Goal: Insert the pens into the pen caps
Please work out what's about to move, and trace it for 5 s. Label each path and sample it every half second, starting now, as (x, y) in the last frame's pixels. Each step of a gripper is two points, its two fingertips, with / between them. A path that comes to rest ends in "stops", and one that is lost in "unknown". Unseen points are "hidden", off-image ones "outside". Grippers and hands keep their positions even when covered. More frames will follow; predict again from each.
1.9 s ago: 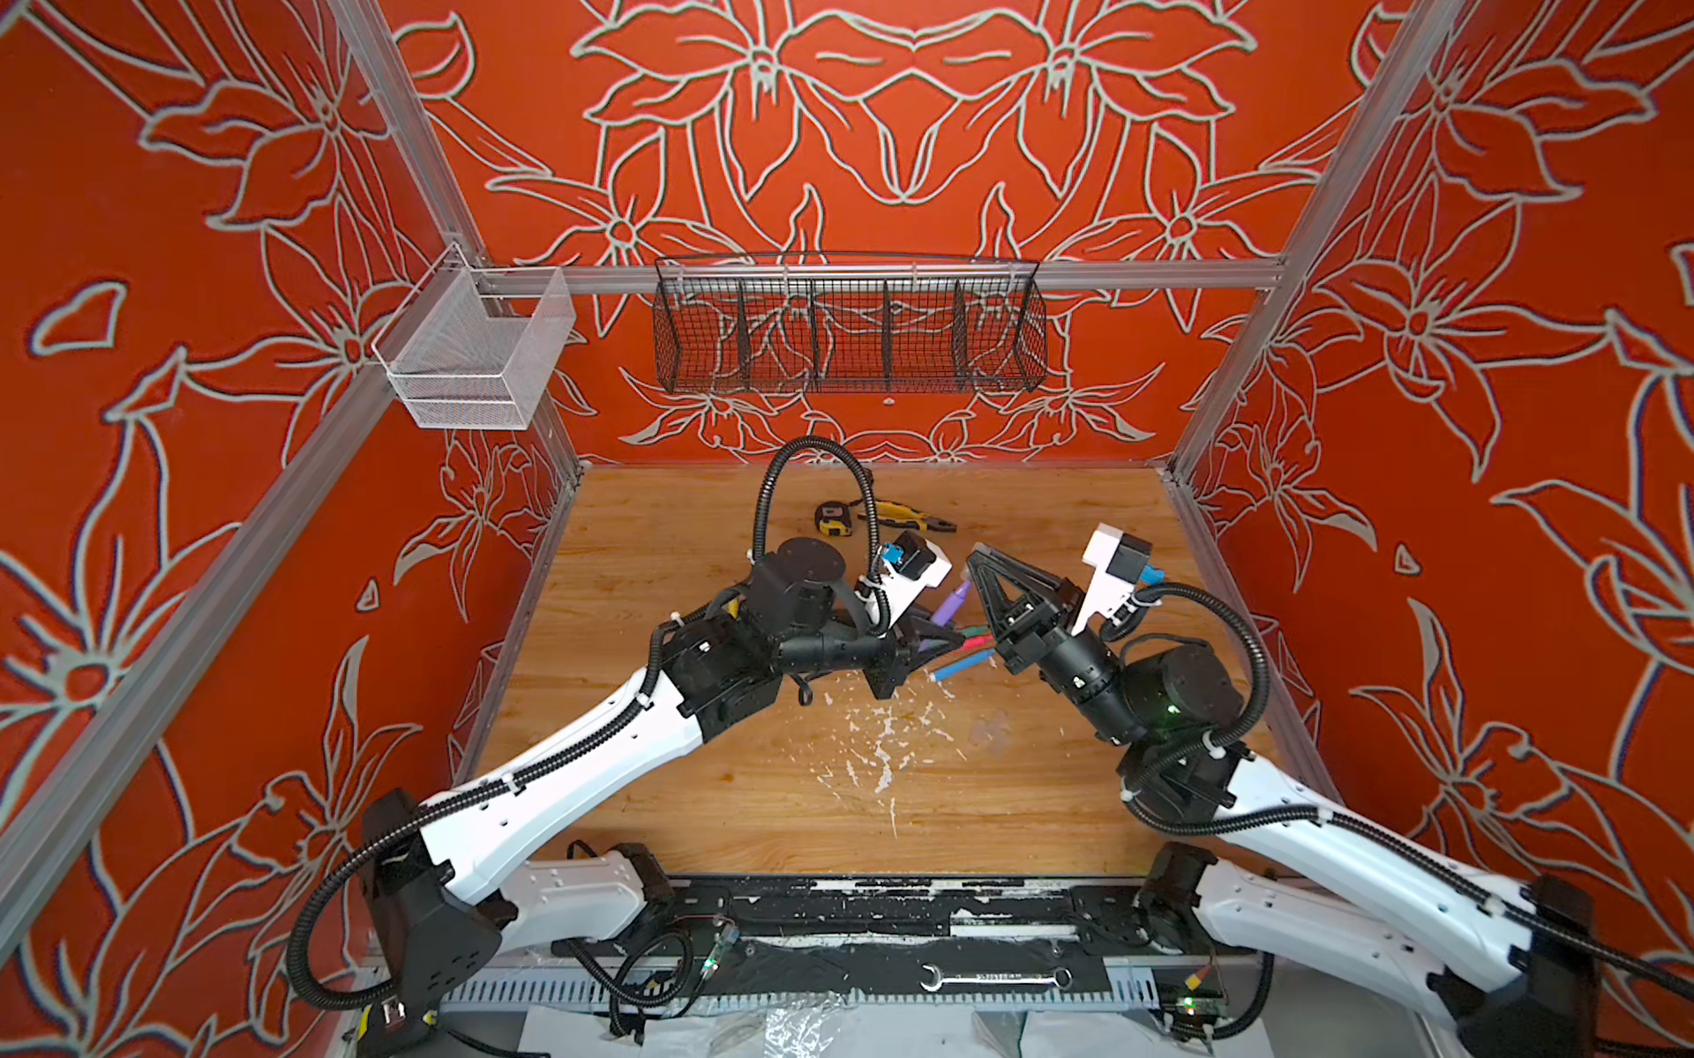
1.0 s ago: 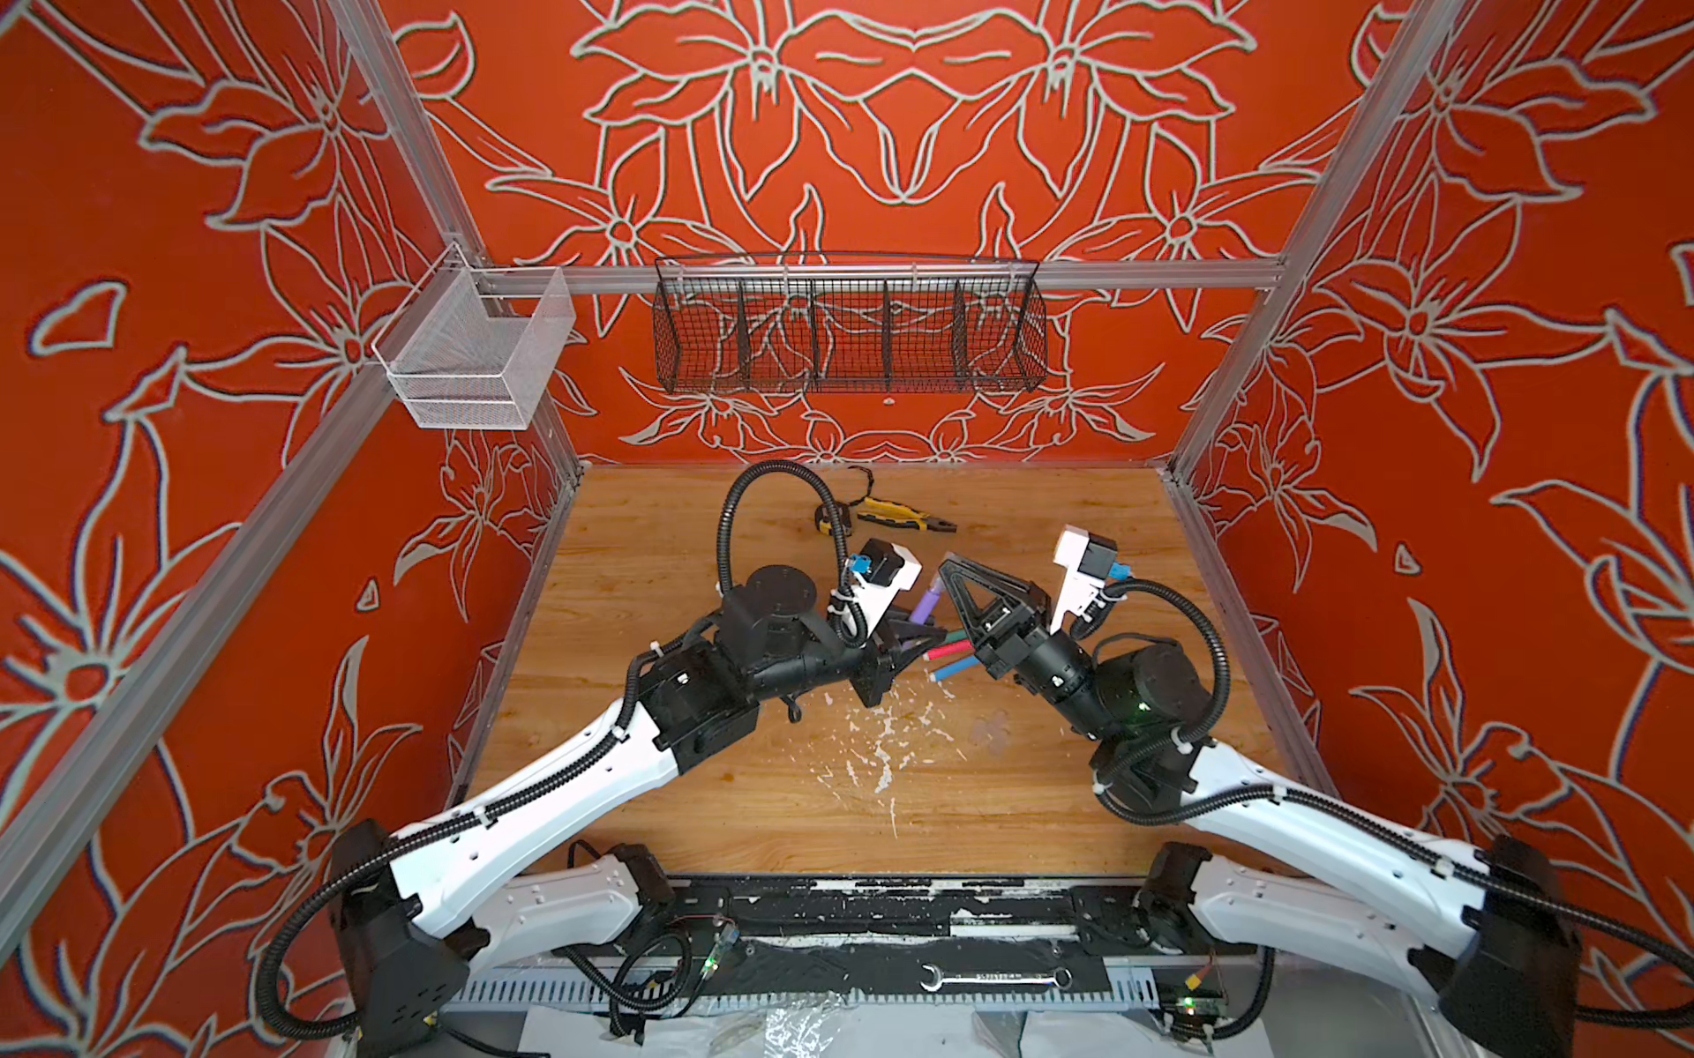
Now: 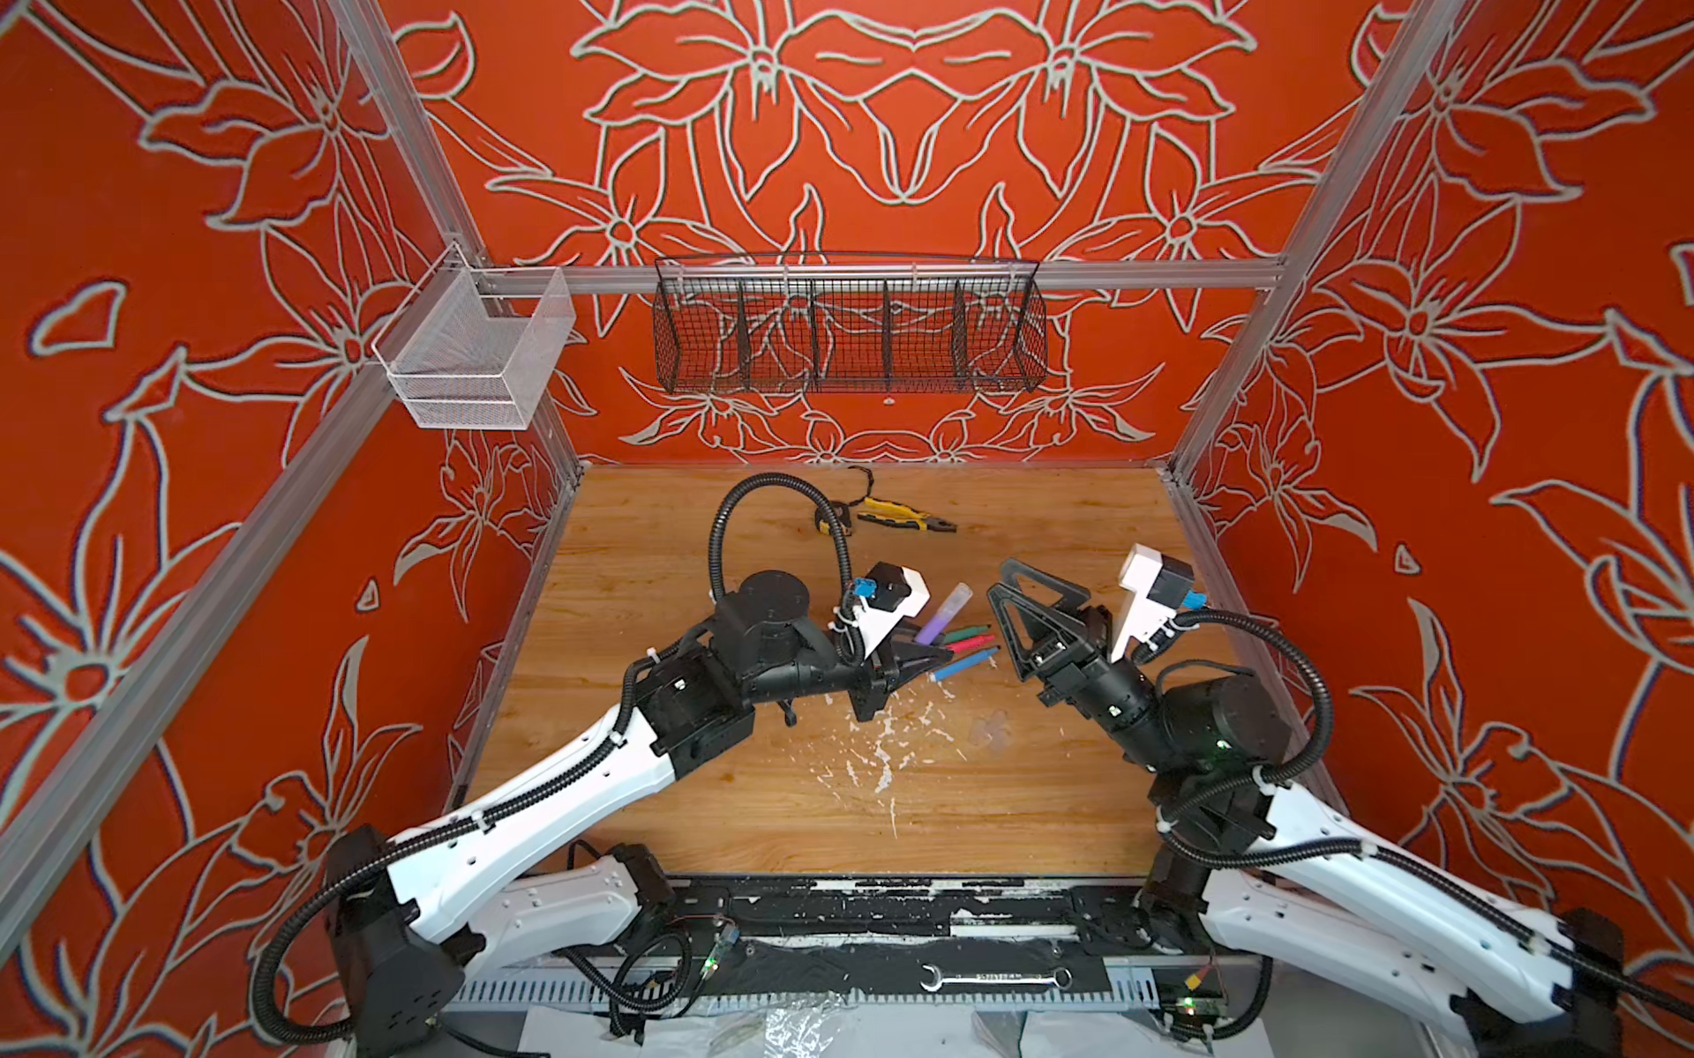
purple pen: (934, 627) (936, 635) (932, 638) (922, 649) (906, 663) (881, 678) (872, 676) (877, 624) (881, 590) hidden hidden
clear pen cap: (958, 598) (963, 603) hidden hidden hidden hidden hidden (889, 592) (887, 558) hidden hidden
left gripper: (945, 645)/(950, 656) (948, 652)/(955, 663) (946, 653)/(951, 663) (938, 662)/(946, 673) (922, 674)/(932, 684) (896, 686)/(910, 694) (888, 684)/(902, 691) (893, 635)/(909, 641) (890, 613)/(908, 621) (854, 683)/(870, 691) (836, 688)/(857, 695)
right gripper: (990, 590)/(1008, 563) (961, 584)/(973, 565) (944, 577)/(952, 566) (934, 589)/(942, 578) (917, 605)/(927, 594) (886, 620)/(897, 610) (885, 666)/(898, 650) (932, 730)/(957, 705) (1073, 686)/(1122, 677) (1098, 674)/(1156, 679) (1057, 670)/(1102, 660)

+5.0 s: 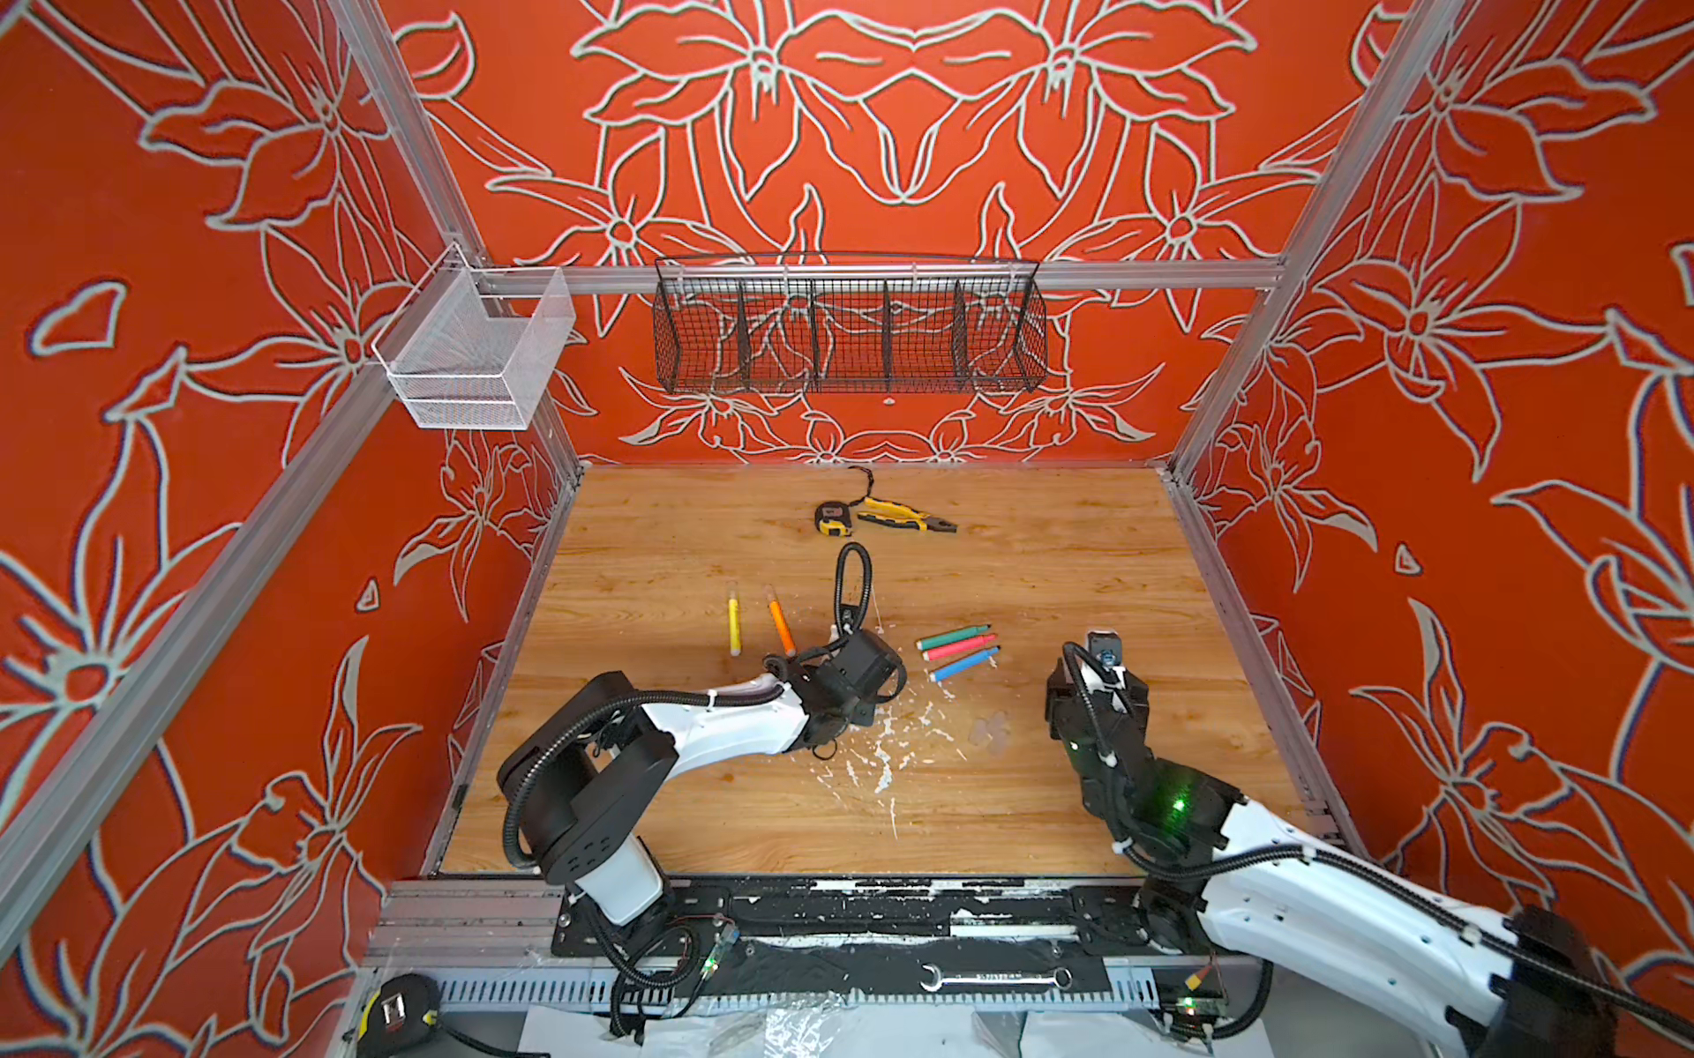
left gripper: (836, 688)/(858, 696) (829, 685)/(855, 693) (884, 600)/(918, 606) (892, 651)/(924, 643) (924, 667)/(953, 651) (948, 688)/(977, 680) (956, 688)/(983, 681) (959, 678)/(983, 680) (955, 662)/(974, 676) (954, 660)/(968, 673) (946, 653)/(957, 664)
right gripper: (1056, 672)/(1101, 661) (1075, 637)/(1117, 635) (1067, 640)/(1112, 637) (1056, 643)/(1101, 640) (1061, 640)/(1106, 637) (1064, 637)/(1109, 635) (1064, 641)/(1109, 638) (1064, 643)/(1109, 640) (1064, 643)/(1109, 640) (1064, 643)/(1109, 640) (1053, 614)/(1098, 612)

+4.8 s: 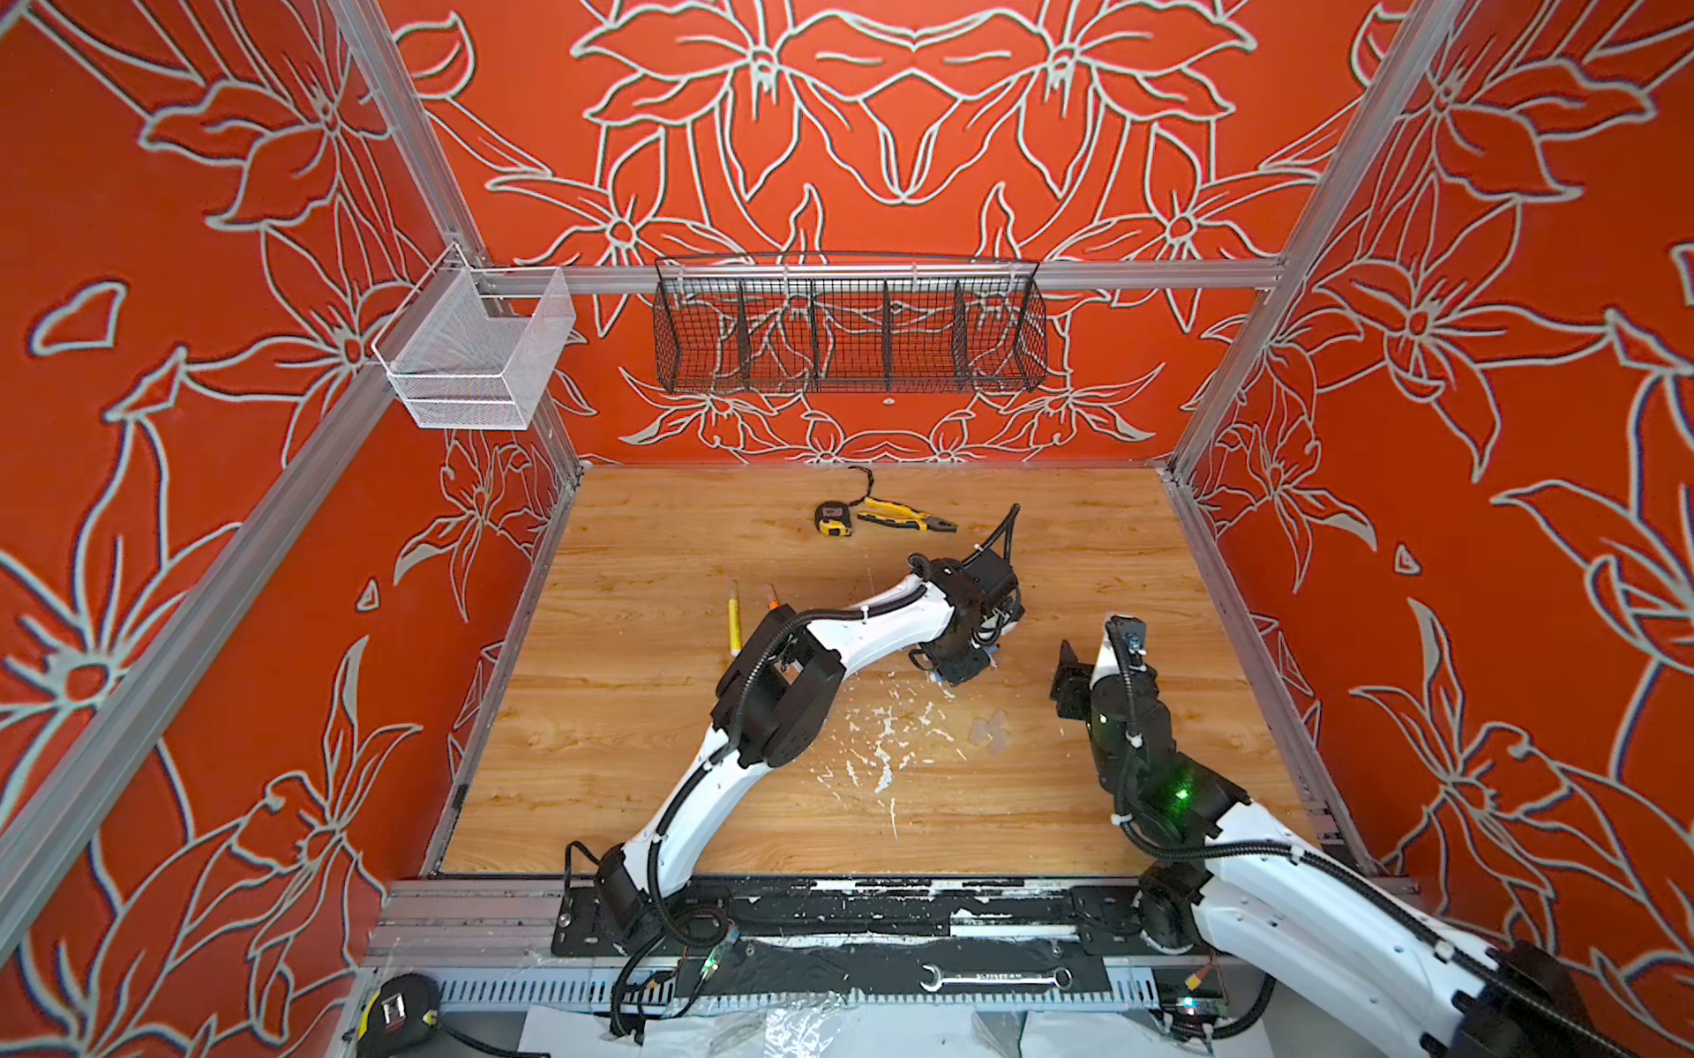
blue pen: (961, 664) (940, 637) (919, 609) (901, 586) (897, 593) hidden hidden (898, 595) (892, 600) (872, 589) (852, 574)
left gripper: (956, 661)/(966, 672) (931, 640)/(943, 651) (906, 620)/(921, 630) (886, 601)/(902, 611) (886, 600)/(902, 609) (889, 606)/(905, 616) (889, 606)/(905, 618) (886, 607)/(903, 620) (881, 610)/(900, 622) (867, 598)/(885, 606) (852, 585)/(871, 590)
right gripper: (1064, 643)/(1109, 640) (1036, 571)/(1081, 569) (1007, 499)/(1052, 498) (965, 464)/(1006, 462) (901, 544)/(930, 527) (887, 564)/(908, 540) (881, 559)/(893, 543) (879, 561)/(889, 546) (880, 574)/(888, 551) (953, 653)/(967, 639) (1022, 741)/(1043, 734)

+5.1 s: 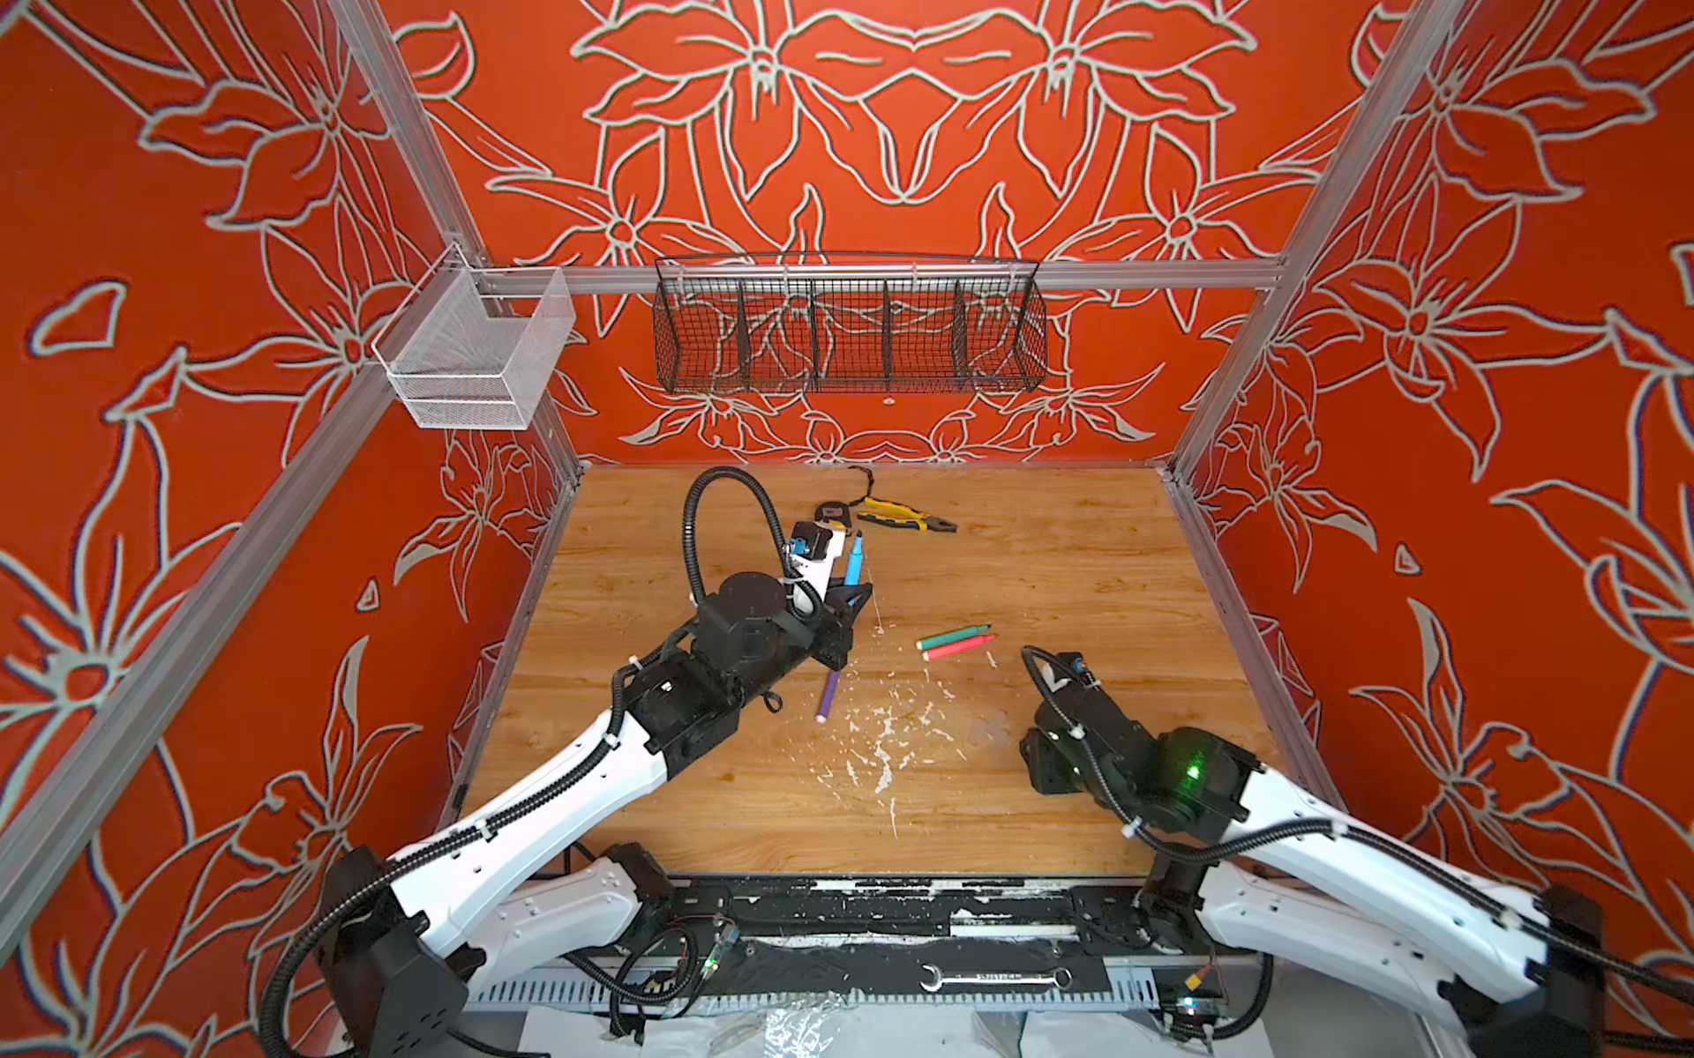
blue pen: (852, 574) (855, 577) (855, 577) (854, 575) (852, 574) (852, 575) (864, 578) (875, 584) (904, 594) (928, 606) (923, 610)
clear pen cap: (998, 733) hidden hidden hidden hidden hidden hidden hidden hidden (957, 537) (938, 537)
left gripper: (852, 585)/(871, 590) (855, 587)/(873, 592) (855, 587)/(873, 592) (854, 586)/(872, 591) (852, 585)/(871, 590) (853, 586)/(871, 591) (867, 590)/(886, 596) (880, 596)/(898, 603) (911, 606)/(925, 615) (936, 619)/(947, 630) (931, 624)/(942, 634)
right gripper: (1022, 746)/(1043, 738) (998, 749)/(1019, 743) (982, 743)/(1003, 741) (985, 738)/(1005, 736) (987, 733)/(1006, 733) (994, 722)/(1006, 722) (1012, 671)/(1021, 667) (987, 562)/(995, 555) (966, 518)/(974, 509) (953, 532)/(961, 523) (933, 527)/(941, 519)

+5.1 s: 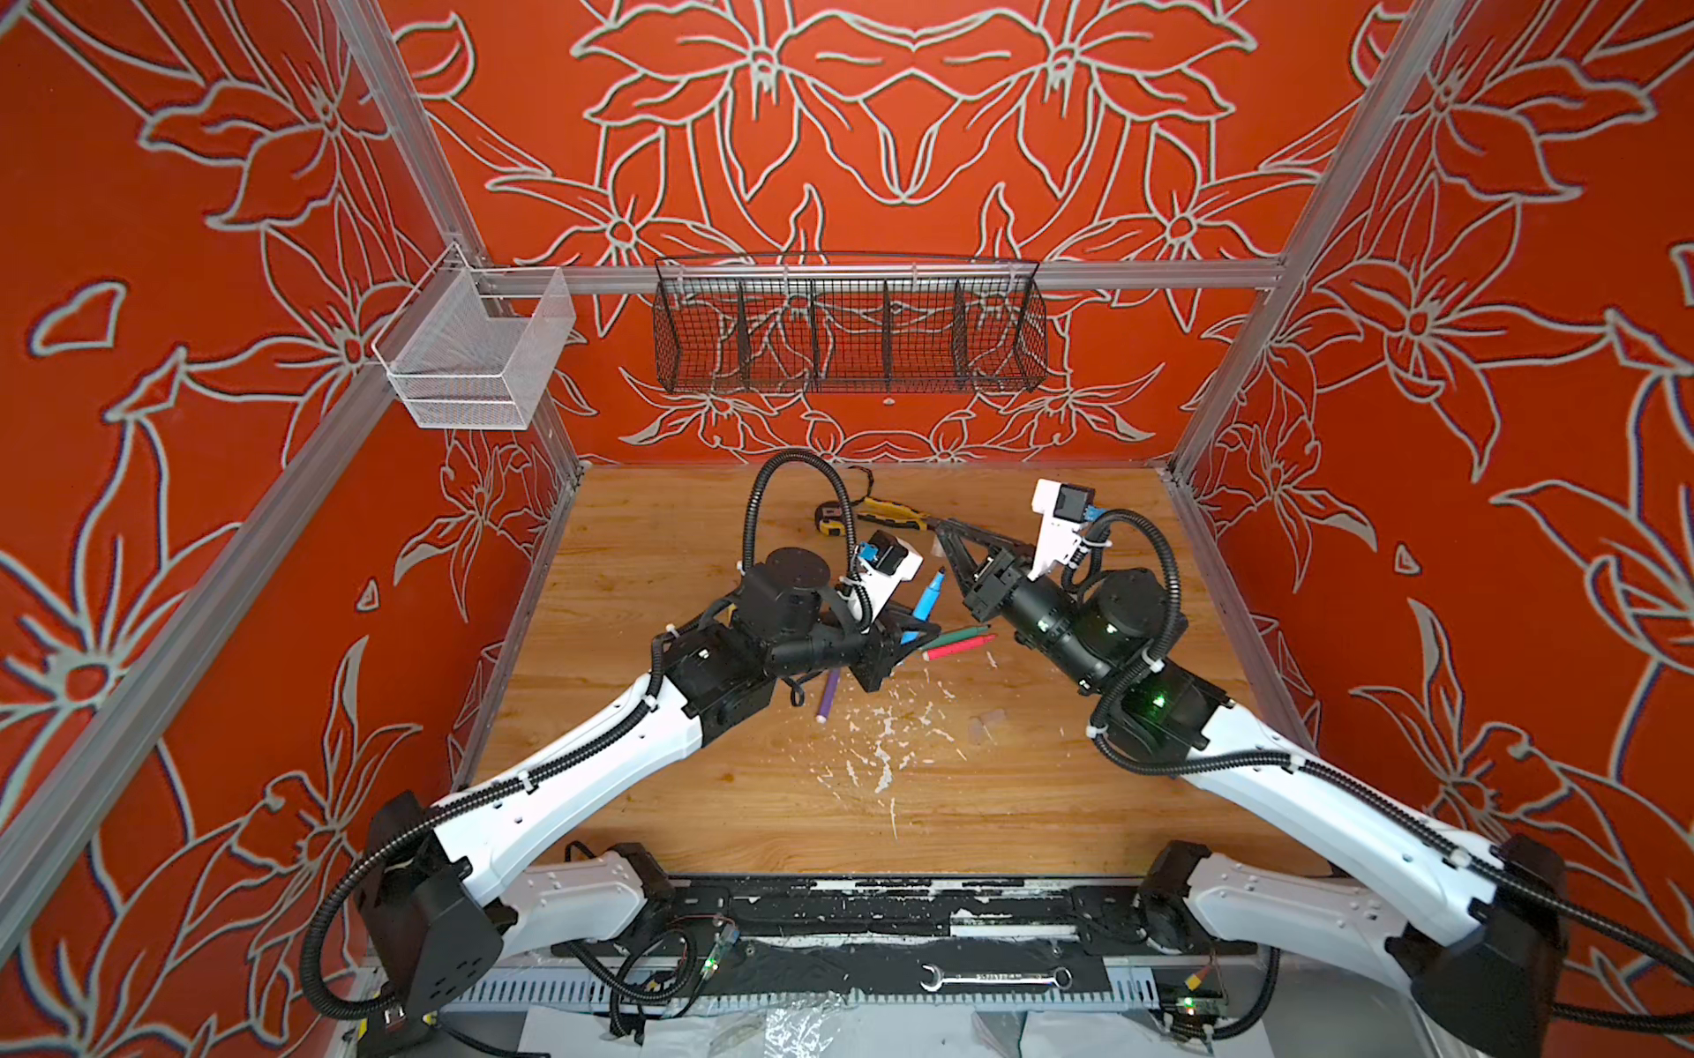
blue pen: (921, 608) (912, 606) (908, 606) (903, 613) (890, 617) (876, 619) (874, 618) (878, 608) (908, 640) stops
clear pen cap: (937, 537) (933, 547) (927, 555) (919, 562) (902, 573) (884, 582) (882, 579) (892, 571) (929, 611) hidden hidden
left gripper: (929, 622)/(940, 632) (920, 619)/(931, 630) (916, 619)/(927, 630) (911, 626)/(924, 636) (898, 630)/(912, 639) (884, 630)/(900, 637) (882, 629)/(897, 637) (886, 621)/(902, 629) (919, 653)/(929, 664) stops
right gripper: (932, 526)/(940, 518) (928, 535)/(936, 527) (924, 547)/(932, 539) (917, 554)/(925, 547) (901, 562)/(909, 554) (881, 569)/(889, 561) (878, 570)/(889, 562) (909, 595)/(930, 574) (921, 598)/(942, 577) (915, 598)/(931, 585) (910, 595)/(921, 584)

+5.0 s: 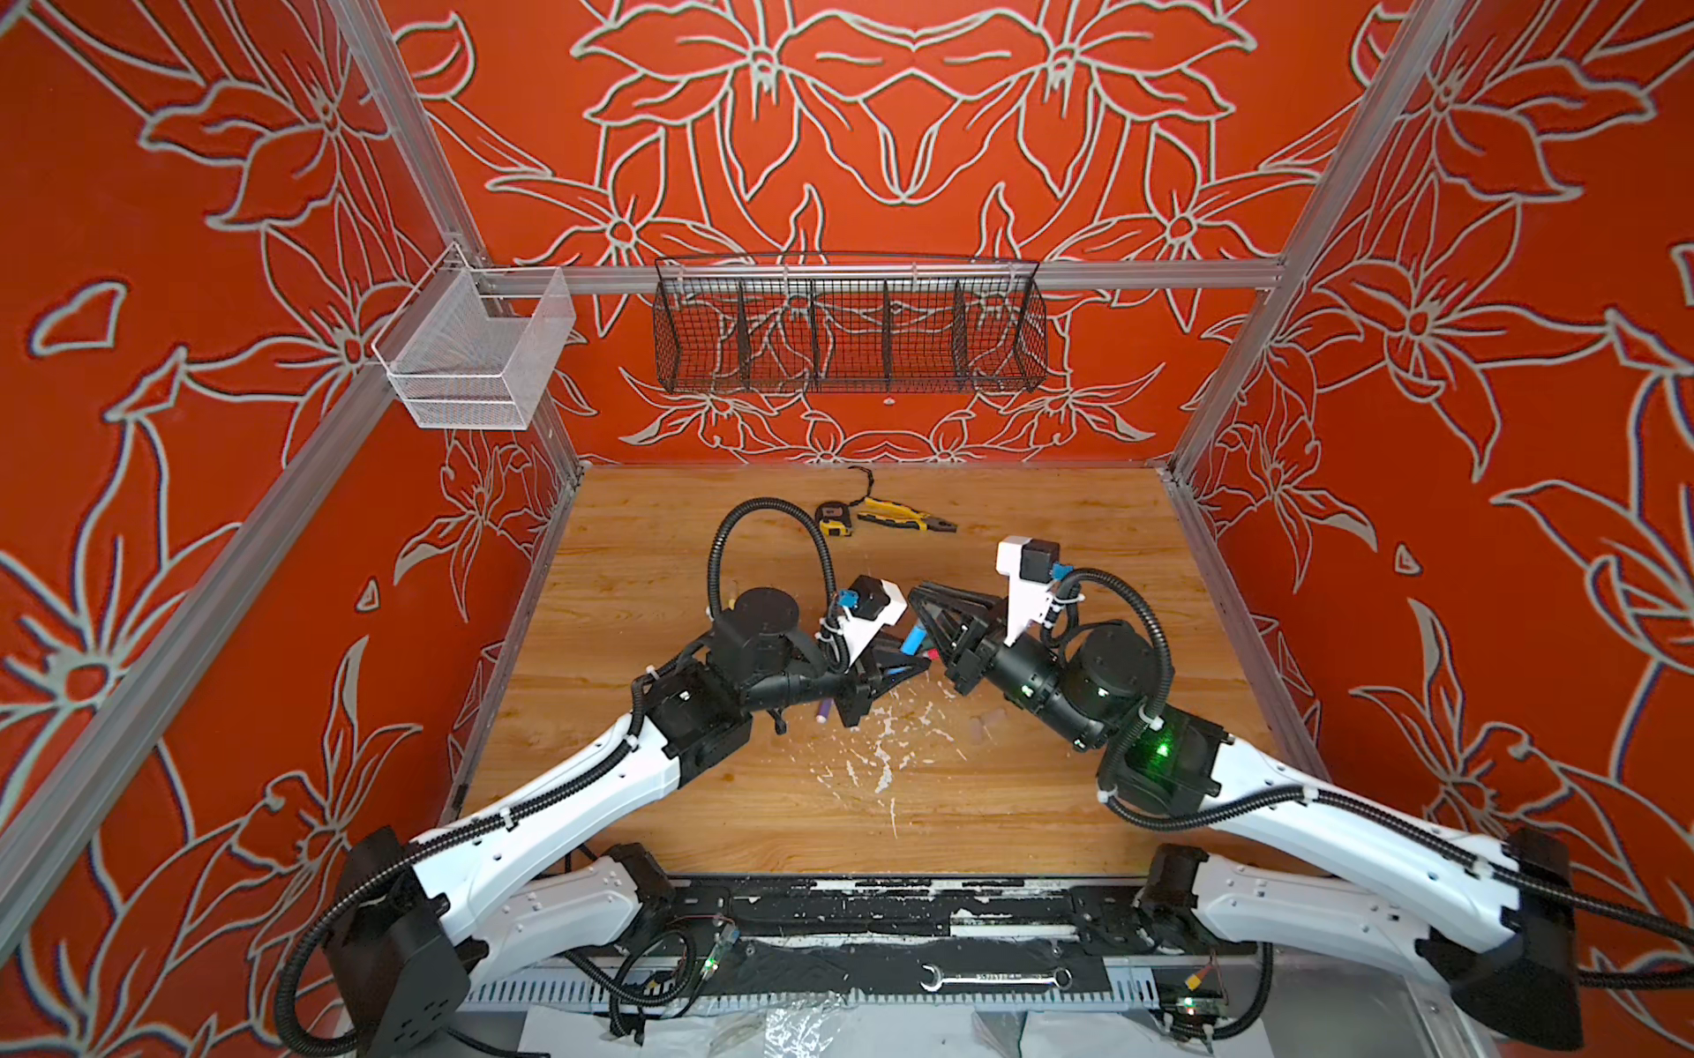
blue pen: (911, 643) (930, 639) (916, 636) (852, 632) (813, 630) hidden hidden (793, 663) stops
clear pen cap: hidden hidden hidden hidden (818, 595) hidden hidden hidden (783, 630) hidden hidden
left gripper: (921, 656)/(932, 667) (941, 649)/(950, 660) (925, 645)/(935, 655) (855, 645)/(870, 652) (801, 656)/(819, 659) (770, 682)/(789, 680) (778, 671)/(798, 665) (778, 653)/(806, 645) (788, 600)/(820, 590) (837, 609)/(871, 592) (895, 639)/(926, 621)
right gripper: (908, 595)/(918, 585) (939, 587)/(950, 578) (967, 597)/(986, 587) (990, 636)/(1030, 618) (1022, 653)/(1072, 638) (1069, 640)/(1112, 640) (1055, 645)/(1099, 642) stops

